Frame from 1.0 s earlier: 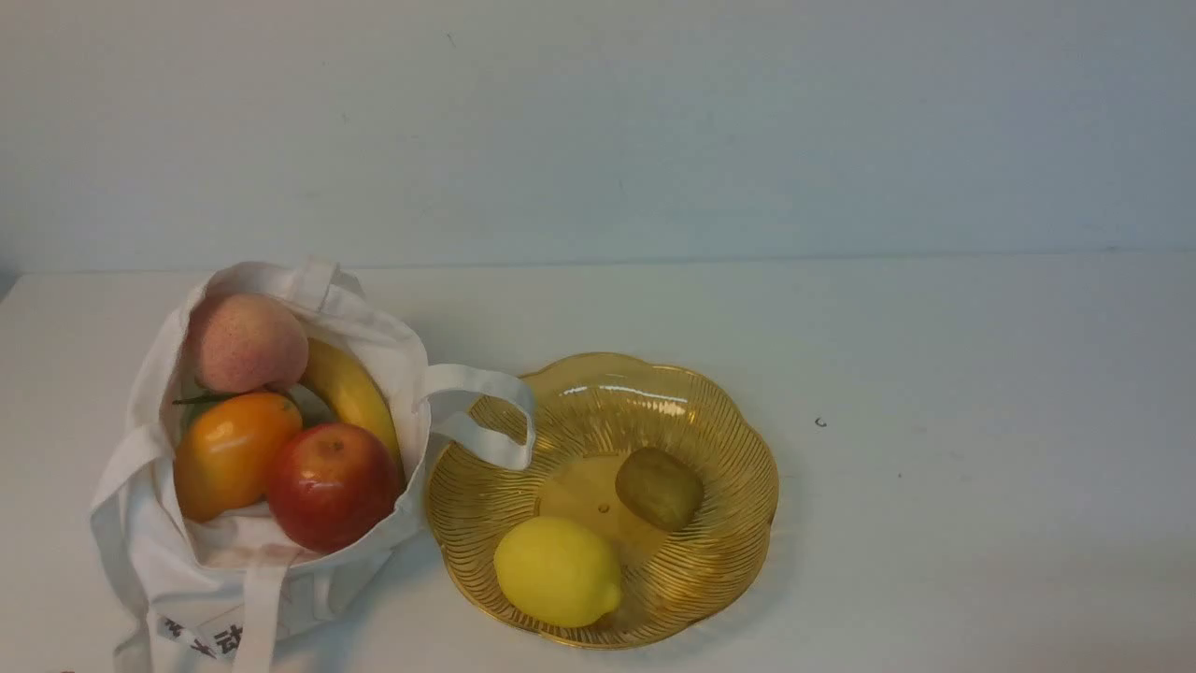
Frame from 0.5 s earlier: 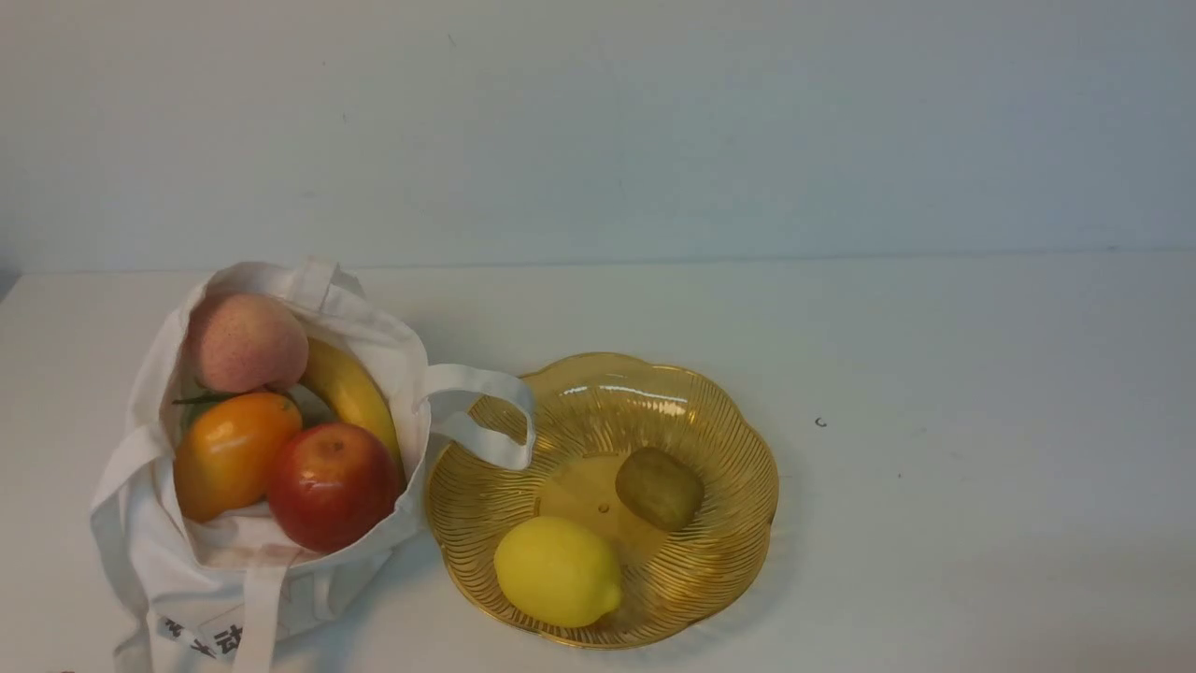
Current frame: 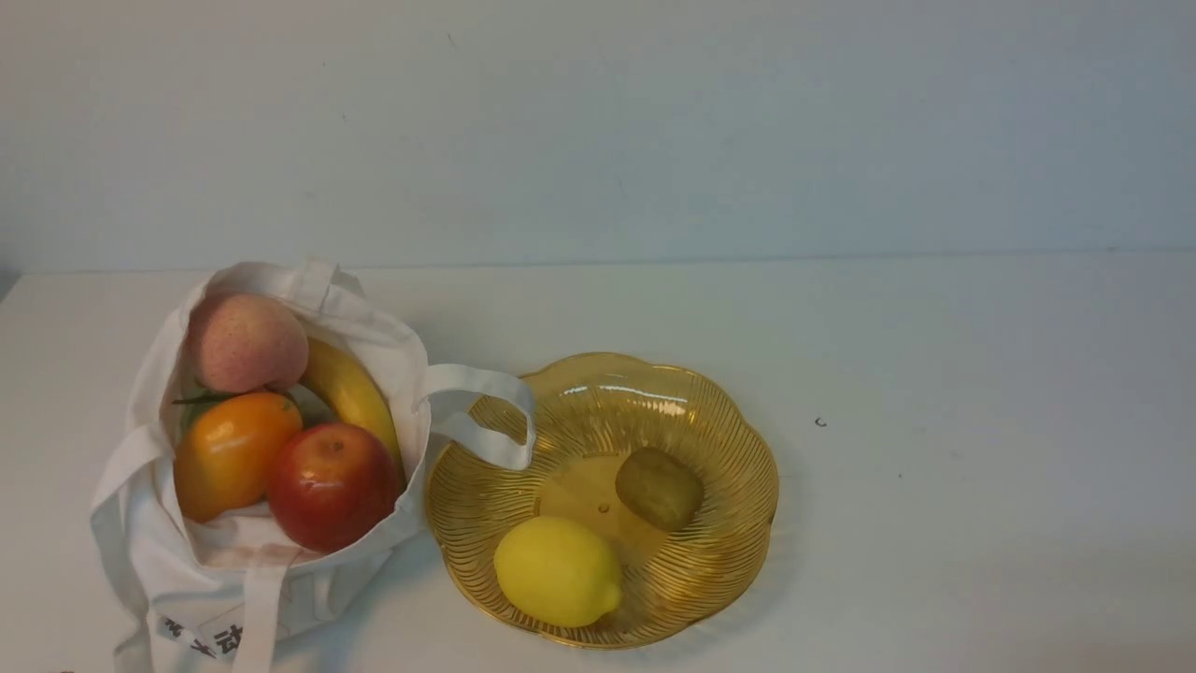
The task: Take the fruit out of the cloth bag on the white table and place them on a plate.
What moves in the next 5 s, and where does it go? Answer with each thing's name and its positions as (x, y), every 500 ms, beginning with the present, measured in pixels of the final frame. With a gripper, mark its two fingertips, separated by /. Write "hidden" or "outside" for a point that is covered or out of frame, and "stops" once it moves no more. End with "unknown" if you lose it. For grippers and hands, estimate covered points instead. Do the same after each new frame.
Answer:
red apple: (331, 486) (331, 486) (331, 486) (331, 486) (333, 487) (336, 488) (357, 443) (382, 387) (530, 465) (614, 511) (624, 512)
yellow lemon: (557, 572) (557, 572) (557, 572) (557, 572) (557, 572) (557, 572) (557, 572) (557, 572) (531, 583) (531, 586) (544, 583)
brown kiwi: (660, 488) (660, 488) (660, 488) (660, 488) (660, 488) (660, 488) (660, 488) (660, 488) (671, 489) (684, 475) (688, 469)
robot's left gripper: outside outside (153, 660)/(153, 660) (190, 522)/(190, 522) (219, 484)/(267, 475) (274, 470)/(376, 462) (295, 490)/(379, 482) (238, 343)/(337, 335) (543, 461)/(625, 476) (561, 456)/(654, 478) (539, 298)/(609, 323)

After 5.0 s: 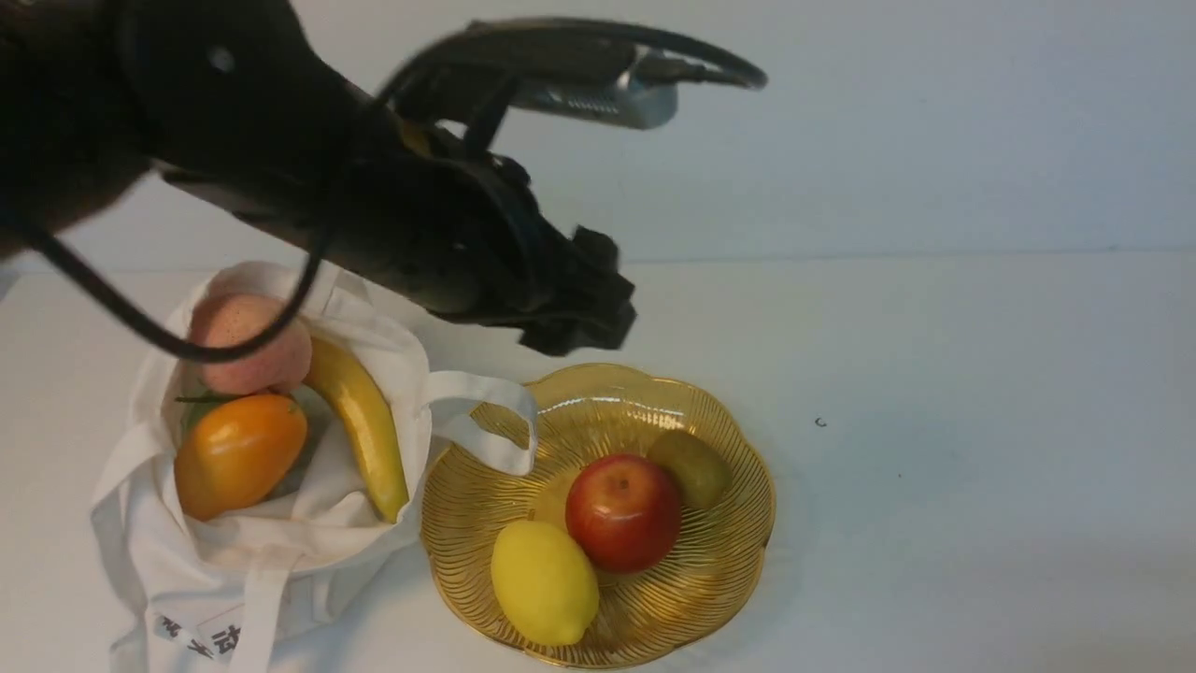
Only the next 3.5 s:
robot's left gripper: (539, 298)/(609, 323) (192, 444)/(192, 444) (186, 575)/(186, 575) (209, 638)/(210, 638) (119, 667)/(119, 667) outside outside outside

